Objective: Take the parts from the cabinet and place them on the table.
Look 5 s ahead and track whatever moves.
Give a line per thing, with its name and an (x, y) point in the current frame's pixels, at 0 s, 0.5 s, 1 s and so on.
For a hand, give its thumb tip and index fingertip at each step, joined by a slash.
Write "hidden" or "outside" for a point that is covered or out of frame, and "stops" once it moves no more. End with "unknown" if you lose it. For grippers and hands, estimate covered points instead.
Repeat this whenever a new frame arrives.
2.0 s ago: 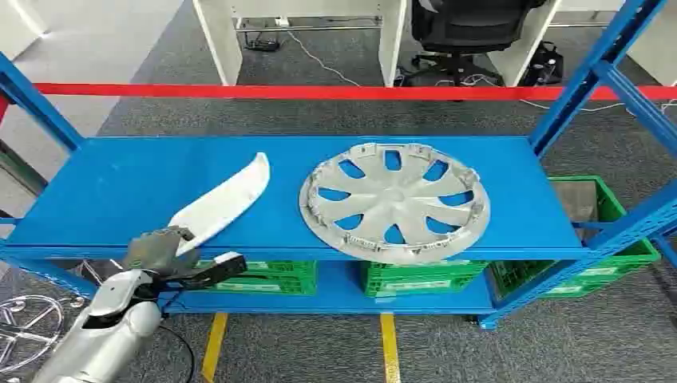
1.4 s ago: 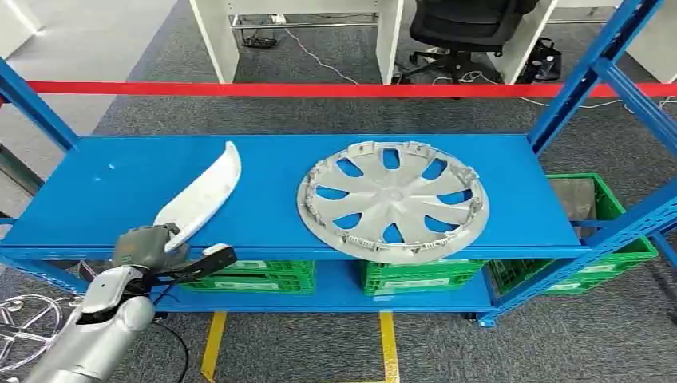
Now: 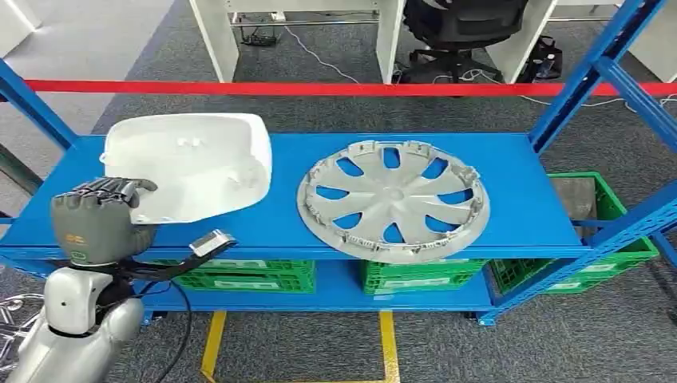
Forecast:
white plastic mirror cover: (186, 168) (177, 170) (165, 170) (160, 172) (154, 172) (154, 172) (150, 176) (141, 181) (131, 184) (121, 187) (114, 185)
grey five-fingered robot hand: (148, 205)/(157, 187) (148, 210)/(155, 192) (147, 213)/(153, 195) (144, 215)/(149, 199) (141, 217)/(145, 200) (140, 217)/(143, 201) (137, 221)/(140, 205) (131, 225)/(134, 210) (123, 227)/(125, 211) (115, 229)/(117, 213) (111, 229)/(113, 213)

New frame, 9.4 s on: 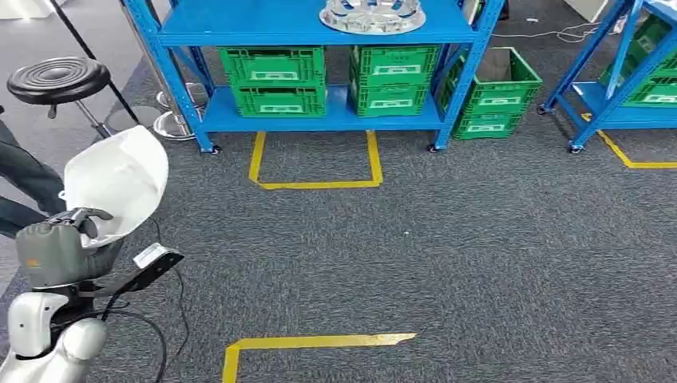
white plastic mirror cover: (114, 186) (111, 185) (108, 184) (115, 181) (128, 178) (143, 165) (149, 163) (163, 154) (170, 157) stops
grey five-fingered robot hand: (111, 233)/(113, 217) (109, 231)/(111, 216) (107, 230)/(108, 214) (112, 227)/(113, 211) (122, 223)/(125, 207) (135, 212)/(139, 196) (141, 210)/(144, 194) (152, 204)/(156, 188) (157, 204)/(161, 188) stops

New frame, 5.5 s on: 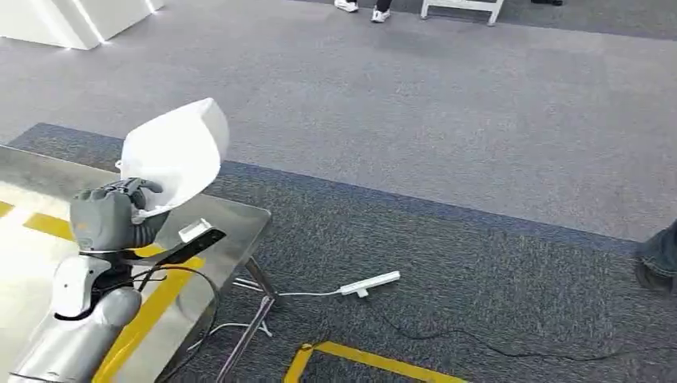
white plastic mirror cover: (172, 158) (174, 159) (175, 160) (171, 159) (170, 160) (172, 161) (170, 161) (173, 166) (175, 167) (177, 167) (183, 188)
grey five-fingered robot hand: (159, 205)/(163, 189) (159, 205)/(163, 189) (159, 205)/(164, 189) (154, 206)/(159, 190) (152, 207)/(156, 191) (153, 207)/(157, 191) (152, 207)/(155, 191) (155, 210)/(157, 196) (156, 211)/(158, 197) (157, 212)/(159, 199) (156, 225)/(154, 213)

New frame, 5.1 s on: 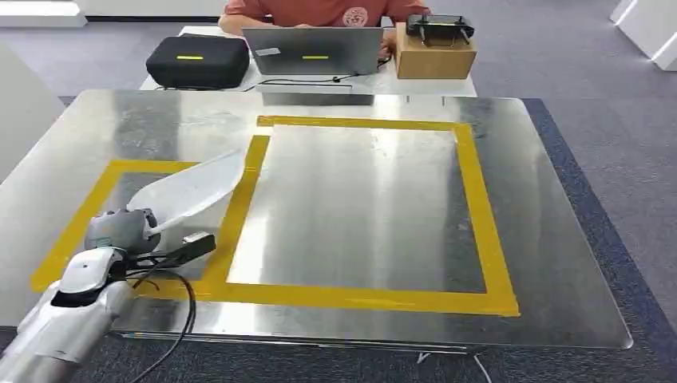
white plastic mirror cover: (184, 193) (170, 195) (163, 197) (167, 195) (172, 193) (180, 190) (178, 172) (175, 153) (178, 136) (183, 119) (192, 102)
grey five-fingered robot hand: (156, 227)/(153, 216) (146, 223)/(136, 210) (146, 223)/(118, 191) (161, 223)/(124, 186) (175, 219)/(134, 181) (183, 211)/(137, 177) (184, 211)/(140, 176) (186, 211)/(142, 176) (186, 213)/(144, 178) (187, 216)/(145, 183) (185, 226)/(144, 194)

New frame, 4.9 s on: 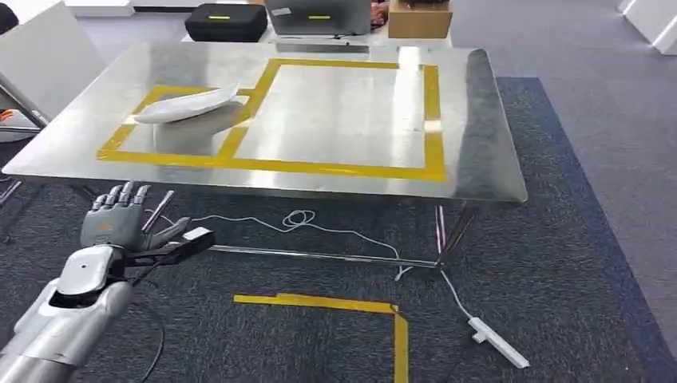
white plastic mirror cover: (187, 106) (209, 86) (202, 73) (223, 57) (228, 51) (245, 36) (240, 32) (246, 27) (259, 22) (312, 21) (389, 20)
grey five-fingered robot hand: (187, 219)/(146, 186) (177, 253)/(136, 227) (196, 321)/(161, 309) outside outside outside outside outside outside outside outside

